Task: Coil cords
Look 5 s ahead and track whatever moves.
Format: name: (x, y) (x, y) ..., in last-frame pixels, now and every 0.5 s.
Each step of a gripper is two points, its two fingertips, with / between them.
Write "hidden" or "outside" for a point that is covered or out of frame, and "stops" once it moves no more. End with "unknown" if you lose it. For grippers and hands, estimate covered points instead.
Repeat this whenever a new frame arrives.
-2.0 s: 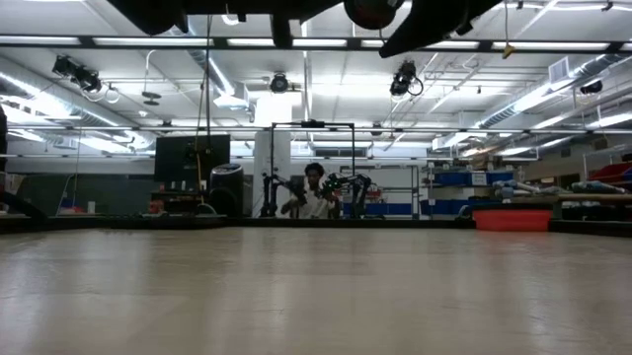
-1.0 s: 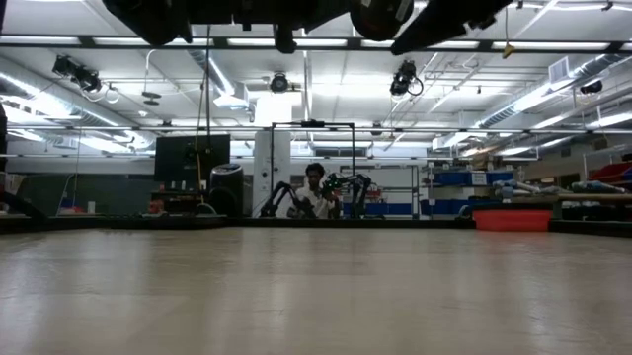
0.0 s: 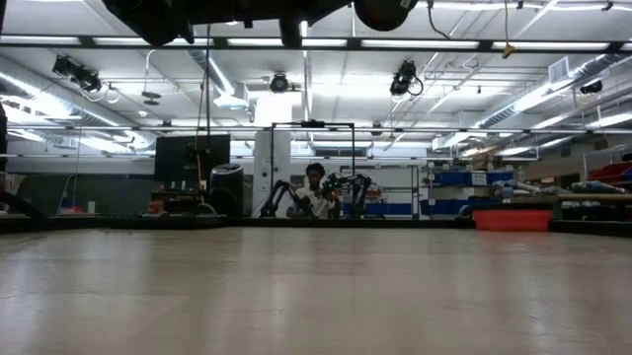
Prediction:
black wire spool: (383, 2) (381, 3) (378, 12) hidden hidden hidden (428, 1) (421, 0) (414, 0) (403, 4) (402, 7)
thin red cord: (402, 9) (398, 11) (393, 20) (404, 14) (418, 5) (429, 11) (438, 19) (434, 18) (427, 17) (413, 22) (412, 24)
robot's left gripper: outside outside outside outside (380, 4)/outside (384, 7)/outside (386, 9)/outside (385, 9)/outside (382, 4)/outside outside (386, 4)/(386, 4)

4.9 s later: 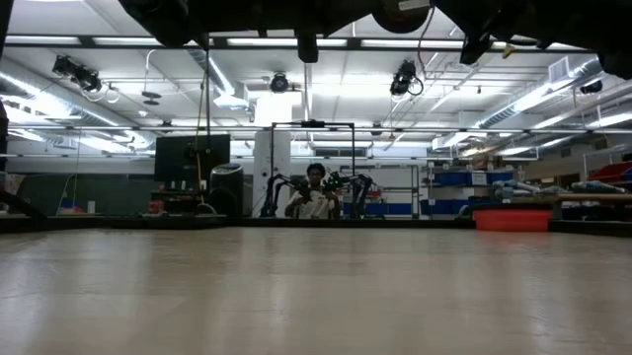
black wire spool: (402, 6) (401, 10) (395, 11) (391, 8) (390, 8) (388, 13) (386, 27) (386, 41) (387, 49) (389, 44) (390, 63)
thin red cord: (413, 24) (409, 26) (402, 26) (399, 22) (397, 21) (391, 20) (389, 32) (389, 46) (389, 53) (391, 48) (395, 70)
robot's left gripper: outside (382, 7)/(382, 7) (370, 22)/(370, 22) (370, 8)/(370, 8) (371, 8)/(371, 8) (368, 16)/(368, 16) (368, 27)/(368, 27) (368, 40)/(368, 40) (369, 48)/(369, 48) (369, 48)/(369, 48) (374, 52)/(374, 52)
robot's right gripper: outside (455, 17)/(455, 22) (413, 57)/(417, 57) (402, 69)/(407, 69) (393, 75)/(393, 75) (365, 37)/(365, 37) (363, 27)/(363, 27) (364, 26)/(365, 26) (372, 18)/(372, 18) (378, 6)/(378, 6) (379, 5)/(383, 8)

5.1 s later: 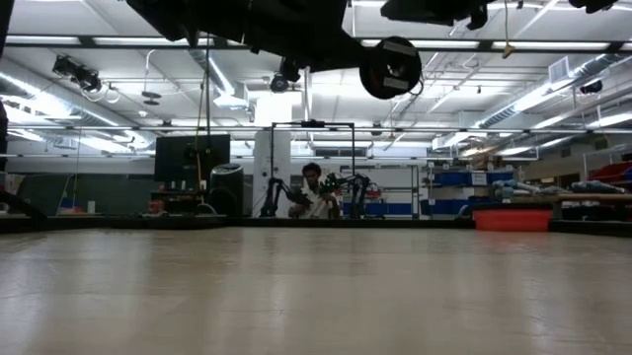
black wire spool: (390, 68) (394, 61) (409, 19) (405, 17) (404, 18) (404, 17) (405, 14) (408, 28) (402, 34) (412, 10) (404, 0)
thin red cord: (396, 76) (402, 75) (418, 30) (416, 30) (415, 31) (415, 31) (416, 29) (417, 42) (407, 53) (416, 26) (407, 13)
robot's left gripper: (373, 58)/(373, 58) (376, 54)/(376, 54) (388, 21)/(388, 21) (383, 15)/(383, 15) (383, 17)/(383, 17) (383, 15)/(383, 15) (384, 13)/(384, 12) (385, 25)/(385, 25) (385, 27)/(385, 27) (381, 33)/(385, 23) (384, 40)/(388, 26)
robot's right gripper: (383, 8)/(388, 11) outside/(422, 2) outside/(437, 5) (456, 4)/(454, 12) (450, 16)/(448, 21) (432, 22)/(431, 25) (432, 7)/(431, 8) outside (413, 19)/(413, 20) outside outside

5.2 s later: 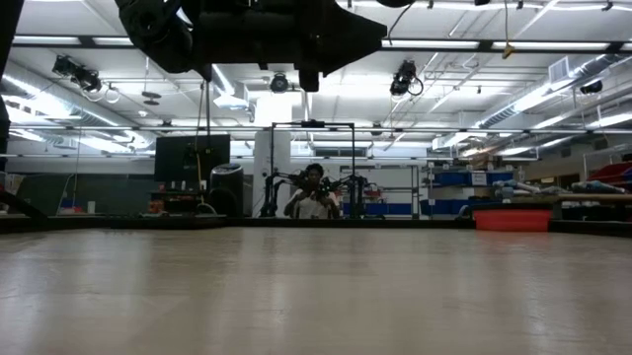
black wire spool: (397, 0) (383, 0) (407, 2) (435, 10) (436, 10) (441, 32) (438, 31) (422, 30) (414, 38) stops
thin red cord: (398, 12) (384, 10) (403, 15) (434, 29) (434, 29) (436, 47) (432, 47) (416, 46) (412, 53) (415, 51) (415, 47)
robot's left gripper: (382, 44)/(387, 31) (383, 50)/(385, 48) (382, 60)/(382, 60) (383, 60)/(383, 60) (387, 34)/(388, 31) (393, 58)/(394, 54) (393, 57)/(396, 46) (394, 49)/(397, 37) (394, 55)/(394, 55) (395, 40)/(395, 40) (394, 37)/(394, 37)
robot's right gripper: outside outside outside outside outside (461, 11)/(461, 12) (459, 12)/(458, 13) (439, 12)/(439, 13) (441, 3)/(438, 10) (458, 57)/(456, 63) (423, 68)/(422, 74)

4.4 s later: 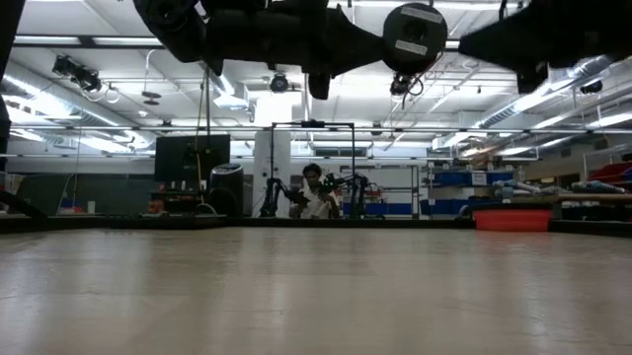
black wire spool: (415, 38) (415, 34) (415, 29) (415, 25) (413, 21) (412, 19) (414, 24) (415, 25) (416, 26) stops
thin red cord: (415, 52) (415, 48) (415, 43) (415, 39) (410, 32) (407, 28) (414, 33) (420, 38) (421, 39) stops
robot's left gripper: (394, 48)/(394, 48) (394, 36)/(394, 36) (395, 35)/(395, 35) (395, 35)/(395, 35) (394, 34)/(394, 34) (394, 31)/(394, 31) (395, 38)/(395, 38) stops
robot's right gripper: (461, 39)/(459, 44) (429, 67)/(428, 73) (416, 68)/(415, 73) (413, 69)/(413, 70) (382, 54)/(382, 54) (377, 50)/(377, 50) (376, 45)/(376, 54) (405, 87)/(404, 94) (459, 105)/(457, 110) outside/(462, 7) outside/(448, 7)

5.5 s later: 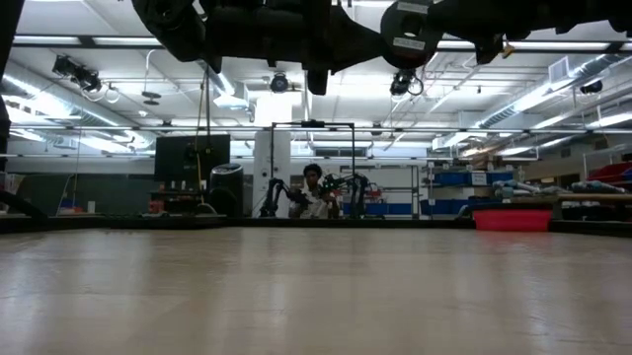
black wire spool: (412, 34) (407, 21) (402, 8) (406, 6) (423, 18) (440, 31) (445, 60) (454, 113) (467, 153) (476, 179) (486, 206)
thin red cord: (414, 44) (408, 33) (402, 22) (405, 20) (420, 33) (435, 46) (437, 75) (446, 126) (457, 165) (463, 190) (470, 216)
robot's left gripper: (394, 42)/(394, 42) (393, 44)/(394, 43) (393, 49)/(398, 32) (391, 54)/(397, 39) (391, 65)/(391, 65) (389, 65)/(389, 65) (383, 45)/(383, 45) (383, 52)/(383, 52) (379, 67)/(379, 67) (374, 82)/(374, 82) (373, 86)/(373, 86)
robot's right gripper: (428, 15)/(426, 22) (424, 22)/(424, 23) outside outside outside (458, 4)/(458, 5) (456, 39)/(456, 39) (467, 91)/(467, 91) (496, 176)/(496, 176) (516, 198)/(516, 198) (524, 203)/(514, 208)

